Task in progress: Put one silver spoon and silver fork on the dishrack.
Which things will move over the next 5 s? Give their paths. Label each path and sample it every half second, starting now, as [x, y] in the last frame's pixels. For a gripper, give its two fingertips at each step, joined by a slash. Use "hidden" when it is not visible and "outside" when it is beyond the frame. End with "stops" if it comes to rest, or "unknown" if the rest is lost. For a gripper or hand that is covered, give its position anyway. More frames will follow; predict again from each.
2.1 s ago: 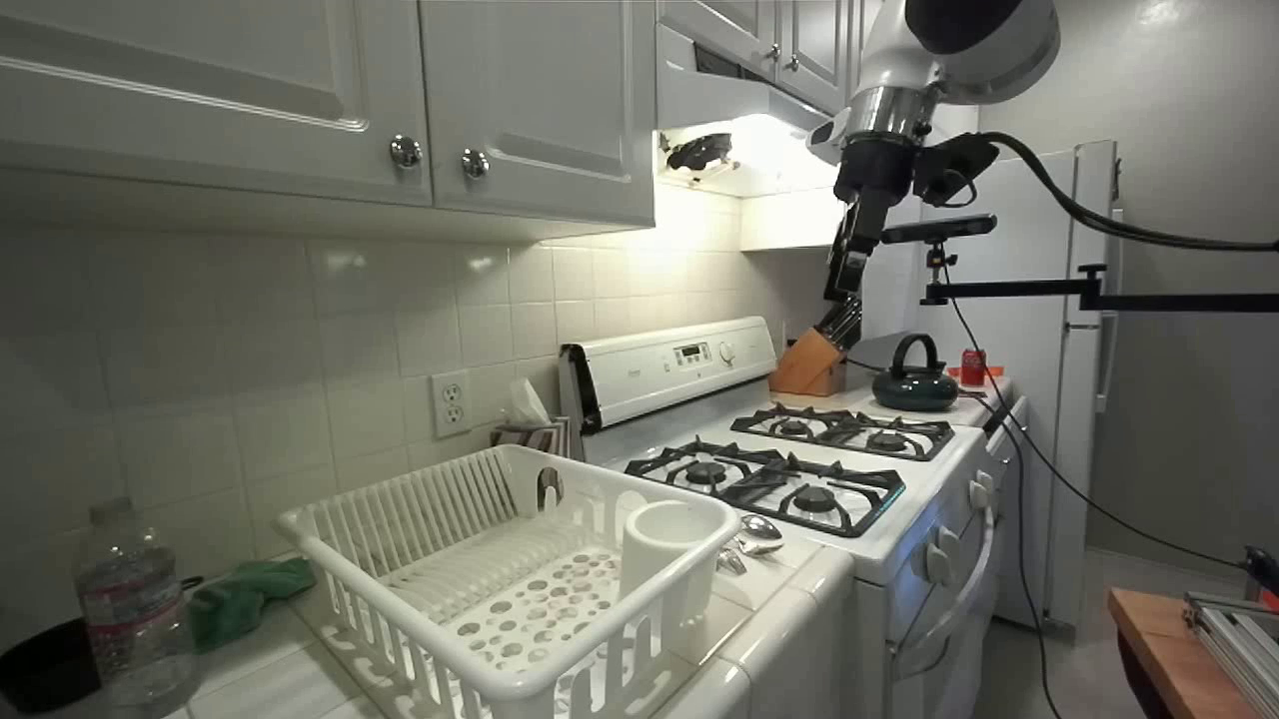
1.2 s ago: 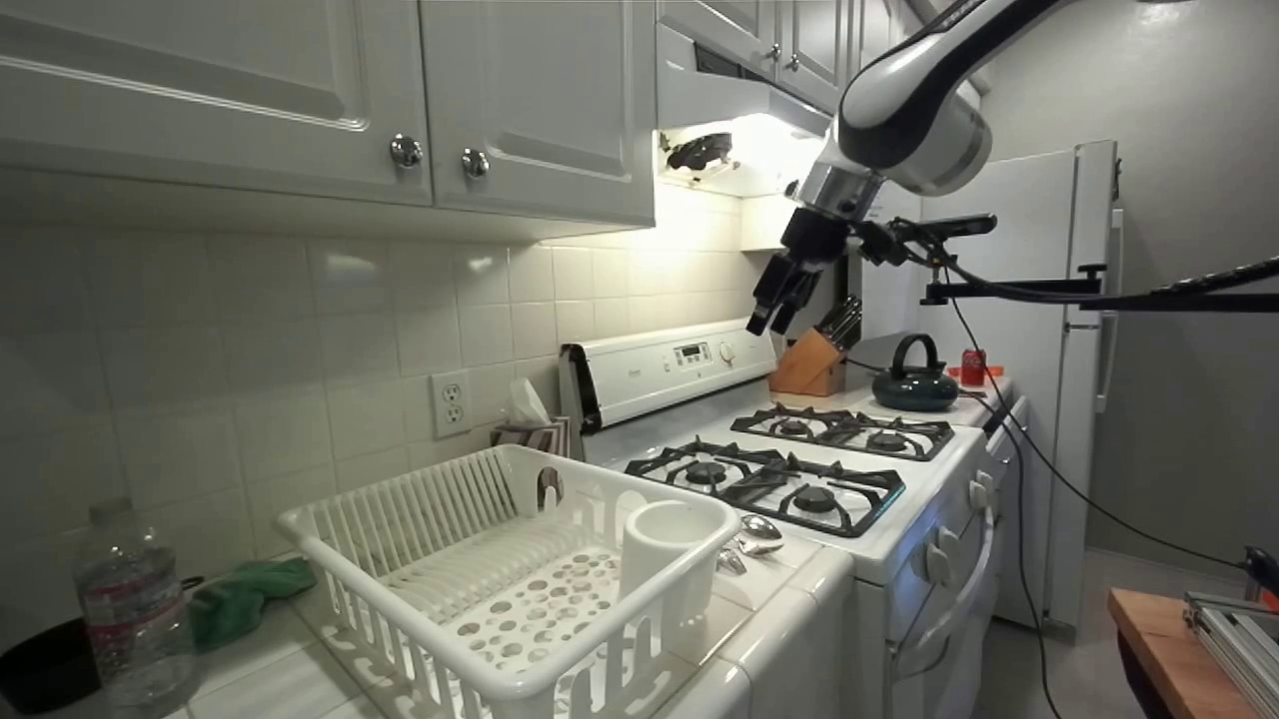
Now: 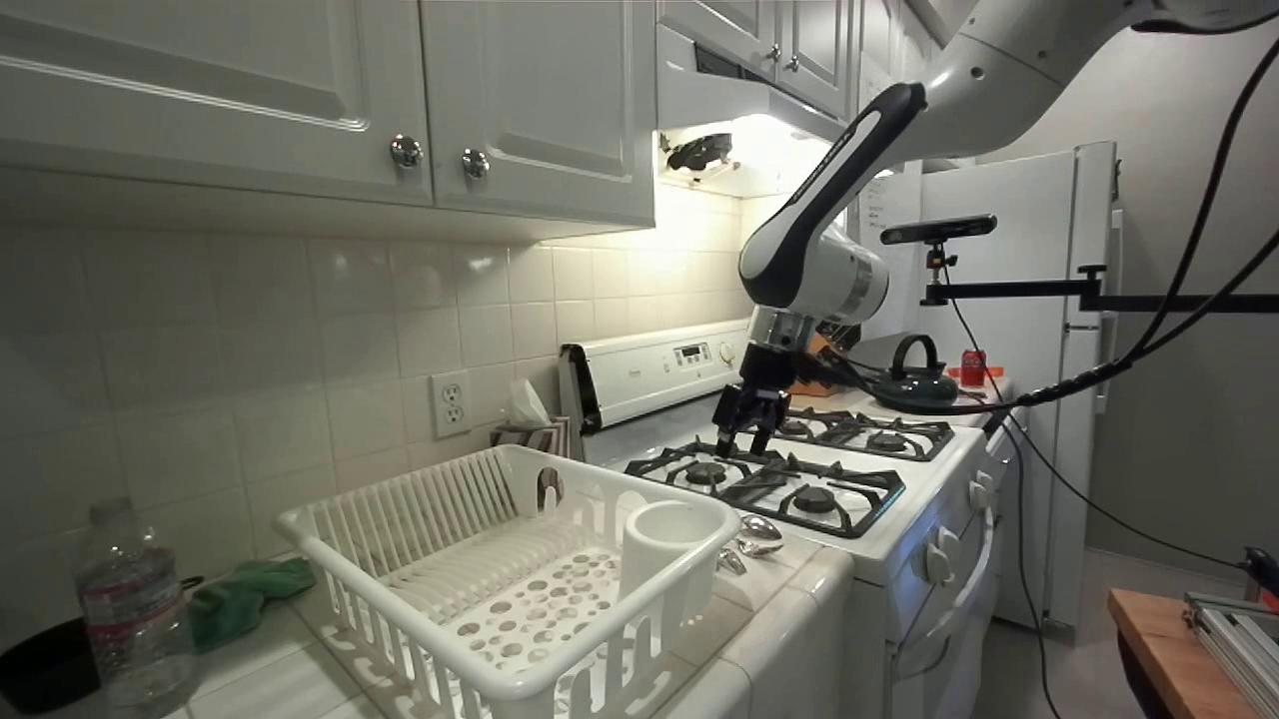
gripper: [756, 455]/[724, 457] [756, 477]/[727, 485] [753, 486]/[727, 499] [744, 492]/[717, 508] [742, 506]/[722, 519] [734, 517]/[729, 520] [734, 519]/[732, 520] [735, 521]/[733, 523] [741, 520]/[729, 528] [732, 495]/[705, 512] [708, 482]/[680, 499]

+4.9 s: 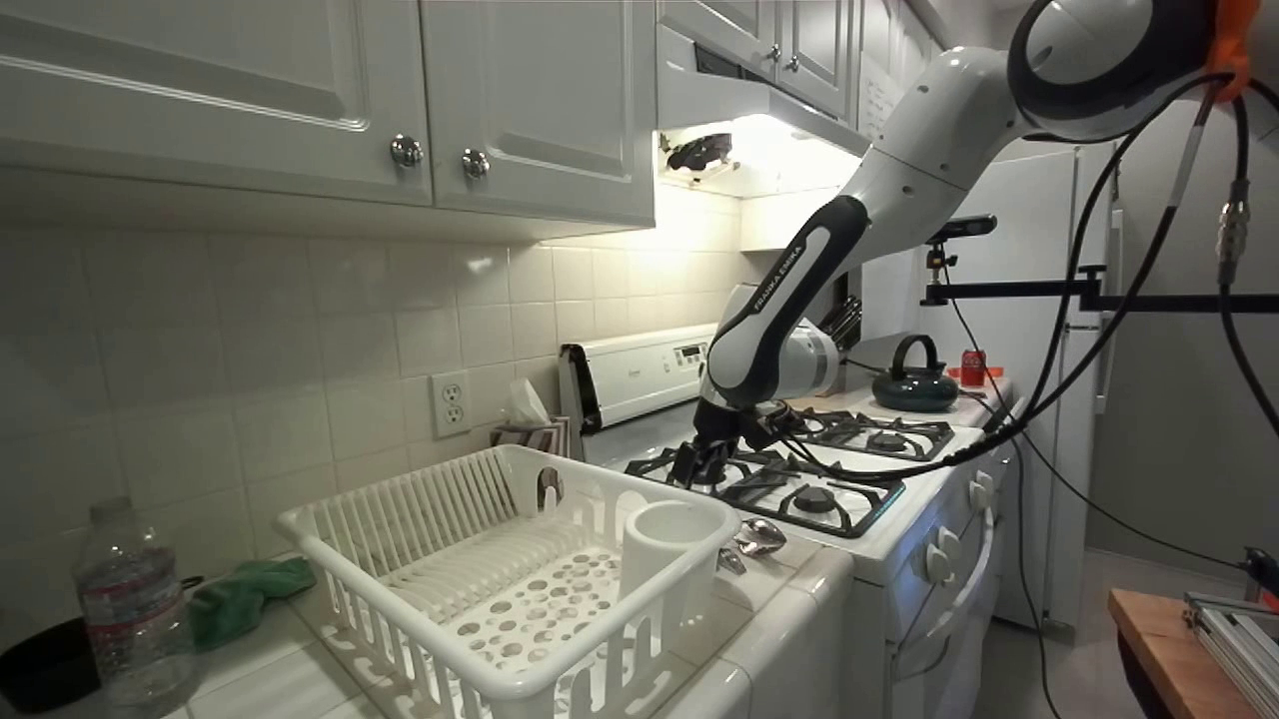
silver spoon: [731, 521] [731, 521] [731, 521] [733, 521] [731, 519] [725, 502] [713, 465] [688, 414] [654, 408] [637, 426] [662, 449]
gripper: [711, 483]/[682, 501] [700, 487]/[675, 502] [700, 498]/[676, 512] [694, 504]/[682, 511] [687, 506]/[681, 509] [684, 496]/[679, 499] [673, 442]/[667, 444] [636, 390]/[629, 390] [597, 373]/[590, 373] [575, 379]/[567, 380] [605, 399]/[598, 401]

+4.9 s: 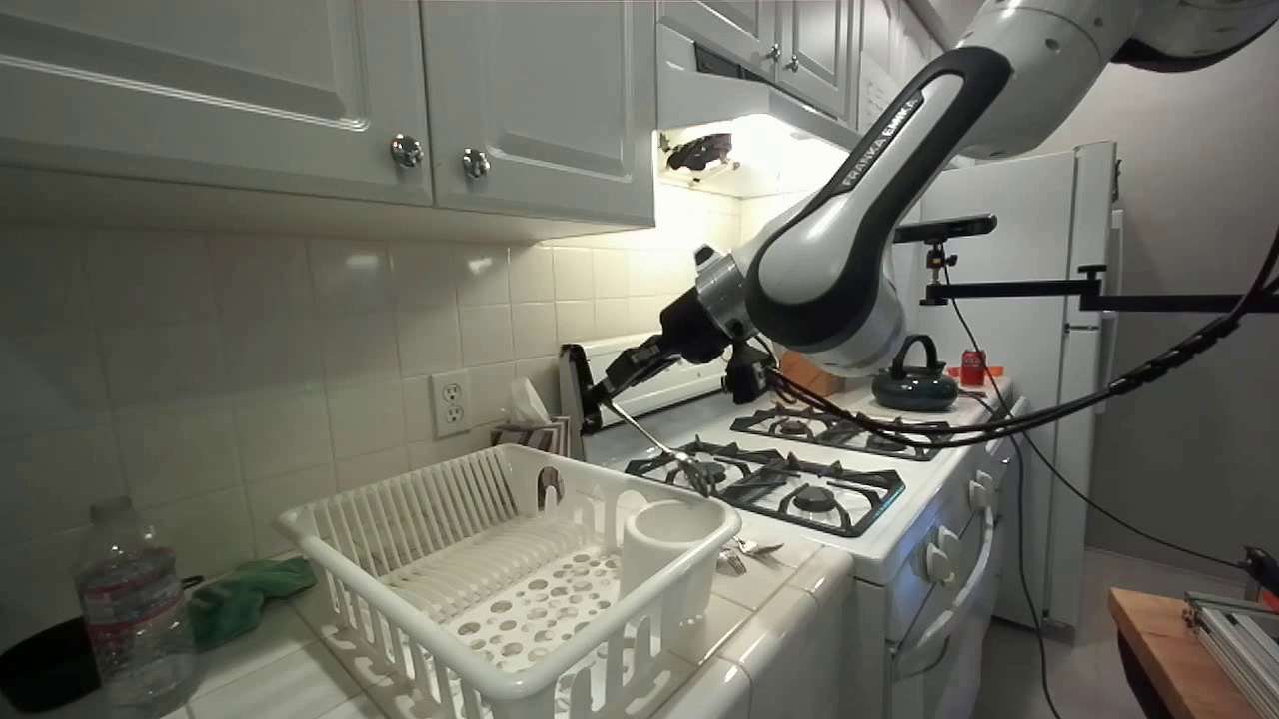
silver spoon: [661, 447] [668, 456] [675, 465] [656, 462] [661, 467] [663, 488] [664, 509] [662, 525] [650, 525] stops
gripper: [600, 397]/[594, 399] [618, 411]/[612, 413] [613, 423]/[607, 425] [597, 413]/[590, 414] [608, 416]/[601, 418] [613, 435]/[606, 437] [623, 454]/[617, 458] [632, 461]/[626, 465] [638, 455]/[625, 464] [660, 432]/[631, 449] [712, 409]/[682, 426]

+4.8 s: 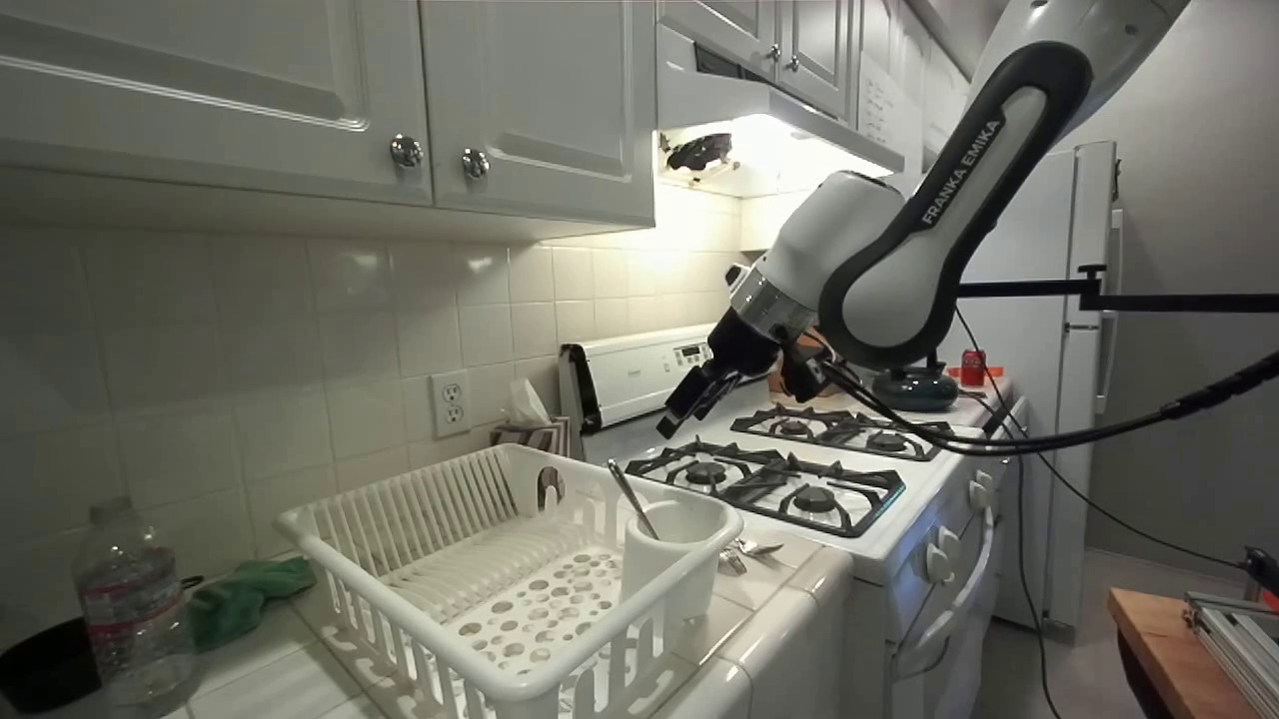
gripper: [693, 418]/[663, 435] [733, 406]/[704, 424] [732, 441]/[704, 463] [722, 469]/[696, 494] [712, 486]/[687, 513] [707, 492]/[682, 519] [703, 496]/[681, 520] [697, 500]/[681, 517] [703, 493]/[678, 519] [693, 504]/[682, 517] [697, 503]/[681, 520]

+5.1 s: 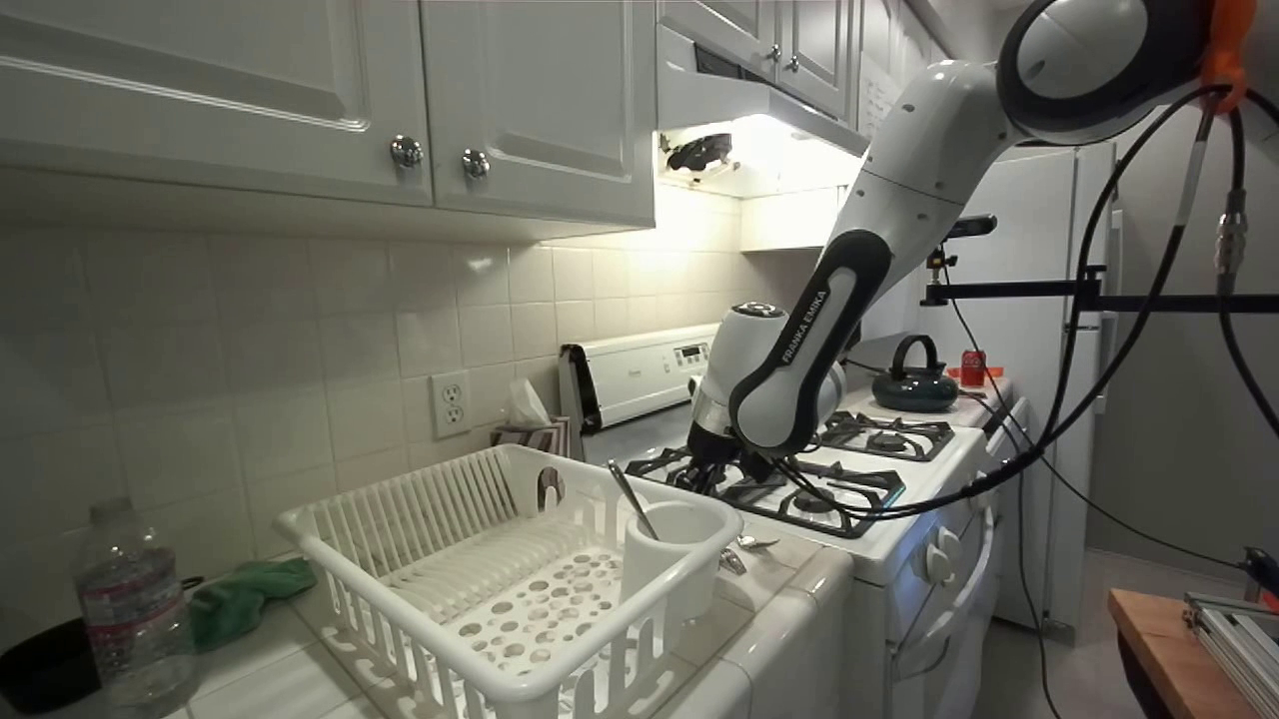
gripper: [698, 502]/[681, 521] [691, 505]/[679, 518] [680, 503]/[678, 505] [682, 504]/[679, 508] [688, 495]/[670, 514] [692, 491]/[667, 517] [705, 485]/[679, 511] [678, 484]/[651, 507] [671, 495]/[647, 520] [671, 501]/[650, 528] [672, 505]/[652, 532]

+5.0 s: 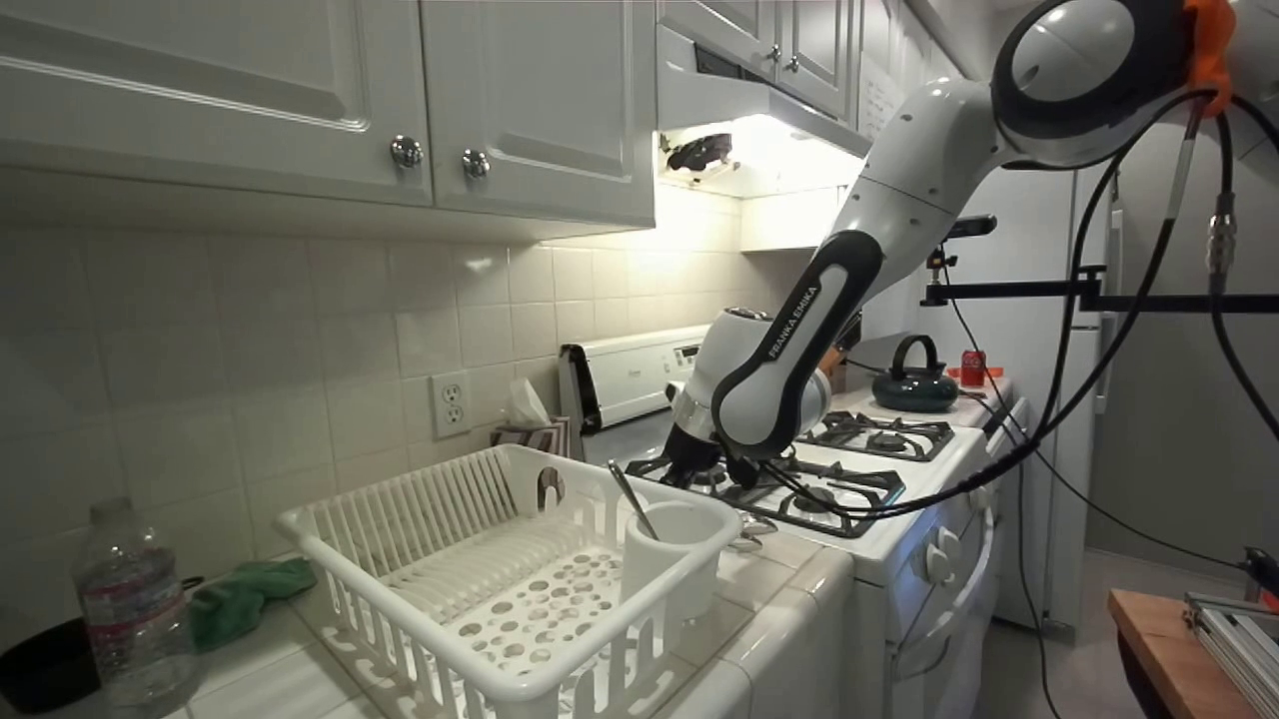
silver fork: [719, 517] [719, 517] [719, 520] [720, 524] [720, 508] [706, 476] [687, 447] [669, 419] [658, 410] [658, 430] [658, 451]
gripper: [672, 505]/[652, 532] [672, 505]/[653, 531] [661, 519]/[652, 531] [656, 523]/[655, 525] [665, 514]/[663, 516] [652, 461]/[650, 462] [611, 410]/[609, 410] [570, 367]/[568, 367] [605, 382]/[603, 382] [614, 405]/[613, 405] [597, 409]/[595, 409]

